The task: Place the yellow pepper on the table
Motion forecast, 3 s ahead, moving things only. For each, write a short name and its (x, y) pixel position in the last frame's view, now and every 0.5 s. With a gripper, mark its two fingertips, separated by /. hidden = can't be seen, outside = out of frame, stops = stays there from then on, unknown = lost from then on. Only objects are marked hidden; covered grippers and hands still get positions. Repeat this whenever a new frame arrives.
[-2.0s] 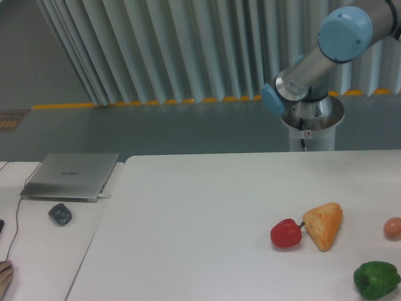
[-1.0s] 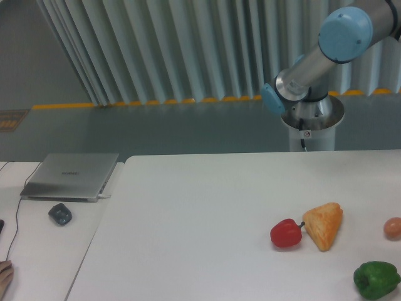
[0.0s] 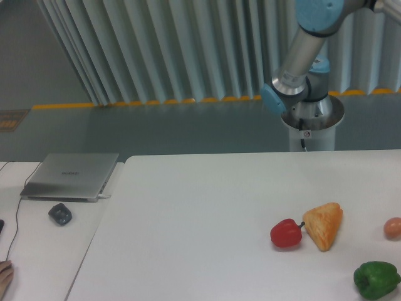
yellow bell pepper: hidden hidden (379, 197) (374, 206) (374, 209) (369, 211) (368, 211)
brown egg: (393, 228) (393, 228) (393, 228) (393, 228) (395, 231) (400, 238) (399, 236)
gripper: outside outside (383, 196)/(367, 189) (386, 214)/(371, 204) (395, 217)/(366, 199) (389, 218)/(359, 200) (395, 213)/(367, 189)

